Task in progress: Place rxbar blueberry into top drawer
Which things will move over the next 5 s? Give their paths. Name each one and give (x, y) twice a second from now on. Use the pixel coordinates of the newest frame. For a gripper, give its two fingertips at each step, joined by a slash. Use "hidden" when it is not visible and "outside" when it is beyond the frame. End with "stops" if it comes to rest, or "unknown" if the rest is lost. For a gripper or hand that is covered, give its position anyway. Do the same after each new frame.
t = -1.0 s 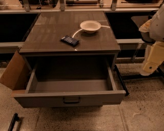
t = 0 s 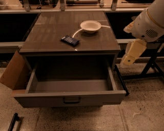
robot gripper: (123, 66)/(124, 58) (105, 61)/(107, 54) (97, 57)/(99, 50) (92, 55)/(94, 48) (85, 51)/(87, 46) (79, 48)/(81, 42) (74, 47)/(76, 41) (71, 46)/(73, 40) (68, 45)/(71, 39) (67, 45)/(70, 39) (67, 44)/(70, 39)

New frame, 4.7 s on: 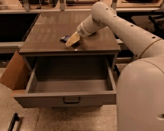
dark blue rxbar snack bar: (70, 41) (69, 40) (68, 39) (68, 35) (68, 40) (69, 49) (71, 62) (74, 74) (76, 77) (77, 76) (78, 75)
robot gripper: (67, 45)/(70, 39) (67, 43)/(70, 38) (68, 41)/(70, 38) (69, 37)/(70, 34) (68, 43)/(70, 40) (69, 53)/(71, 48) (72, 67)/(73, 62) (74, 78)/(75, 73) (76, 80)/(77, 76) (77, 79)/(78, 75) (77, 78)/(78, 74)

